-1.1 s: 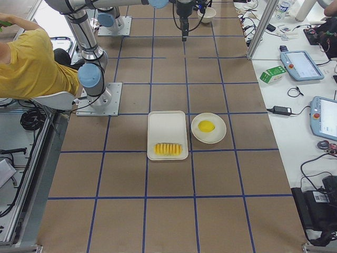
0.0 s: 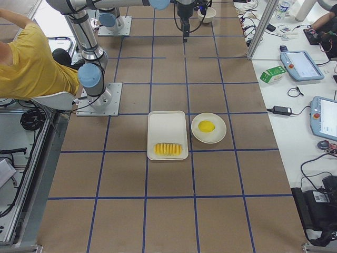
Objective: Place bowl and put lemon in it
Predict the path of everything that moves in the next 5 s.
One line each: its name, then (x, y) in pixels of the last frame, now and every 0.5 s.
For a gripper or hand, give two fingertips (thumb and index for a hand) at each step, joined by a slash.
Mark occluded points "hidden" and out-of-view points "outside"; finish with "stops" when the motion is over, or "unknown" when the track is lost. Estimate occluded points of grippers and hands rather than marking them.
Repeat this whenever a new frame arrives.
white bowl: (206, 15) (206, 15) (206, 15) (206, 15) (206, 15) (206, 15) (205, 15) (204, 15) (202, 16) (201, 19) (199, 25)
yellow lemon: (206, 126) (206, 126) (206, 126) (206, 126) (206, 126) (206, 126) (206, 126) (206, 126) (207, 125) (207, 124) (207, 113)
left gripper: (185, 42)/(185, 38) (186, 45)/(186, 40) (187, 48)/(187, 43) (190, 62)/(190, 56) (196, 88)/(196, 81) (202, 113)/(202, 106) (206, 122)/(205, 114) (209, 130)/(208, 121) (210, 132)/(209, 123) (210, 130)/(209, 122) (210, 119)/(210, 112)
right gripper: (203, 12)/(201, 12) (203, 13)/(201, 13) (203, 13)/(201, 13) (203, 13)/(201, 13) (203, 13)/(202, 13) (203, 13)/(202, 12) (203, 12)/(202, 11) (202, 11)/(202, 9) (201, 11)/(200, 10) (200, 14)/(200, 13) (198, 21)/(198, 19)
hand on the left: outside outside outside (5, 27)/(1, 23) (5, 25)/(1, 20) (4, 22)/(1, 17) (5, 16)/(1, 12) (5, 11)/(1, 6) (6, 12)/(2, 7) (9, 13)/(5, 9) (21, 19)/(19, 15)

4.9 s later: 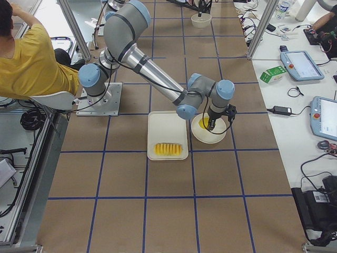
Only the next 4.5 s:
white bowl: (201, 21) (194, 38) (190, 50) stops
yellow lemon: (207, 123) (206, 88) (205, 62) (202, 54) (199, 48) (194, 44) (192, 46) (191, 50) stops
left gripper: (210, 129)/(210, 121) (210, 93)/(210, 86) (209, 67)/(208, 61) (206, 59)/(205, 53) (202, 53)/(202, 47) (197, 49)/(197, 43) (195, 50)/(195, 45) (194, 53)/(193, 48) stops
right gripper: (200, 16)/(200, 15) (193, 33)/(193, 32) (189, 44)/(189, 42) (189, 40)/(189, 38) (190, 35)/(190, 32) (191, 26)/(191, 23) (194, 20)/(194, 18) (196, 17)/(196, 14) (198, 15)/(198, 12) (199, 14)/(199, 12)
hand on the left: (12, 14)/(8, 9) (45, 33)/(47, 28) (67, 47)/(72, 42) (66, 52)/(72, 49) (65, 56)/(71, 53) outside outside outside outside outside

